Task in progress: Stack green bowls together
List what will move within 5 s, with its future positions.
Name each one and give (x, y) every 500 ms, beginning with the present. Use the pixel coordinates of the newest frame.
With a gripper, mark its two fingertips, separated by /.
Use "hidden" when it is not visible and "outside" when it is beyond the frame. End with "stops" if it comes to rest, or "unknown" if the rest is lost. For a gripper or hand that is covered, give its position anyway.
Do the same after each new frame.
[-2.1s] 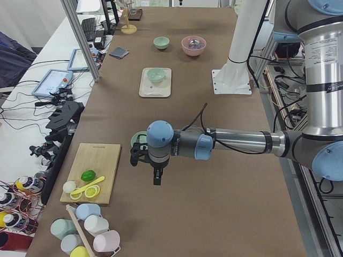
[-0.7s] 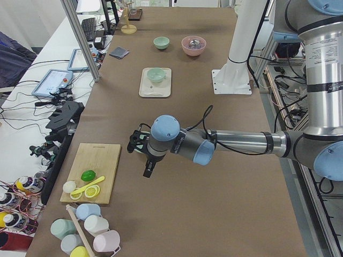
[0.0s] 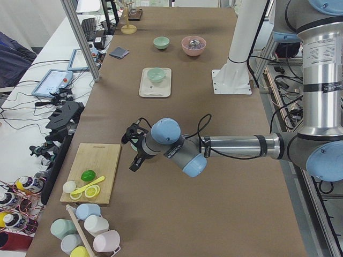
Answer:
green bowl: (143, 142) hidden hidden (143, 142) (143, 142) (144, 139) (146, 121) (149, 103) (151, 86) (153, 80) (155, 73)
robot's left gripper: (129, 168)/(141, 152) (127, 167)/(137, 152) (132, 160)/(138, 145) (136, 152)/(139, 144) (138, 154)/(140, 149) (139, 152)/(140, 151) (139, 145)/(139, 144) (141, 121)/(141, 121) (151, 92)/(151, 92) (153, 80)/(153, 79) (156, 78)/(156, 78)
robot's right gripper: (175, 3)/outside (175, 6)/(172, 2) (174, 11)/(173, 7) stops

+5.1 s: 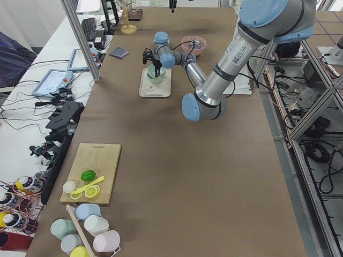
robot's left gripper: (156, 77)/(156, 77) (155, 79)/(155, 78) (155, 79)/(155, 78) (155, 79)/(155, 79) (155, 79)/(155, 79) (156, 79)/(156, 79) (156, 79)/(156, 79) (156, 80)/(156, 72) (153, 90)/(156, 79) (139, 118)/(146, 107) (134, 137)/(143, 125)
robot's right gripper: (173, 13)/(171, 9) (173, 13)/(171, 10) (173, 13)/(171, 10) (173, 13)/(171, 10) (173, 13)/(171, 10) (173, 13)/(171, 10) (173, 13)/(171, 10) (173, 13)/(171, 10) (171, 17)/(170, 13) (166, 28)/(166, 23) (164, 39)/(164, 34)

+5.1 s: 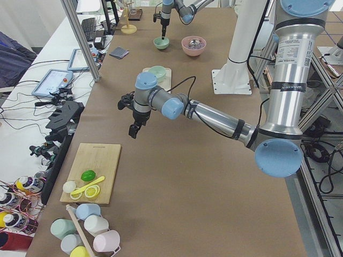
green bowl: (161, 43) (161, 43) (162, 43) (162, 43) (160, 47) (158, 52) (156, 56) (156, 61) (156, 66) (156, 70) (156, 71)
robot's left gripper: (134, 138)/(143, 126) (134, 139)/(143, 127) (134, 138)/(143, 127) (134, 138)/(143, 126) (139, 147)/(148, 134) (140, 176)/(149, 160) (148, 192)/(157, 173) stops
robot's right gripper: (164, 40)/(164, 35) (164, 41)/(165, 36) (164, 40)/(164, 39) (163, 40)/(163, 40) (158, 40)/(158, 40) (156, 42)/(156, 42) (158, 51)/(158, 51) (157, 59)/(157, 59) (158, 64)/(158, 64) stops

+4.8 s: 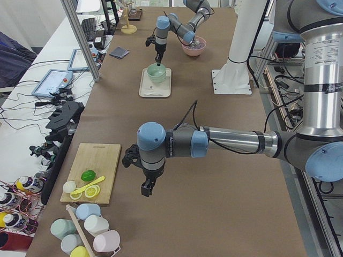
robot's left gripper: (150, 193)/(159, 174) (150, 193)/(159, 174) (150, 194)/(159, 175) (151, 194)/(160, 175) (155, 197)/(163, 178) (154, 196)/(163, 177) (153, 194)/(163, 175) (153, 193)/(162, 175) (155, 192)/(164, 174) (157, 191)/(164, 172) (160, 188)/(163, 168)
robot's right gripper: (159, 66)/(159, 66) (159, 67)/(159, 66) (159, 67)/(159, 67) (157, 68)/(160, 64) (155, 65)/(158, 58) (153, 50)/(154, 44) (157, 31)/(156, 24) (169, 14)/(167, 8) (179, 8)/(179, 3) (181, 5)/(182, 1) (181, 5)/(182, 0)

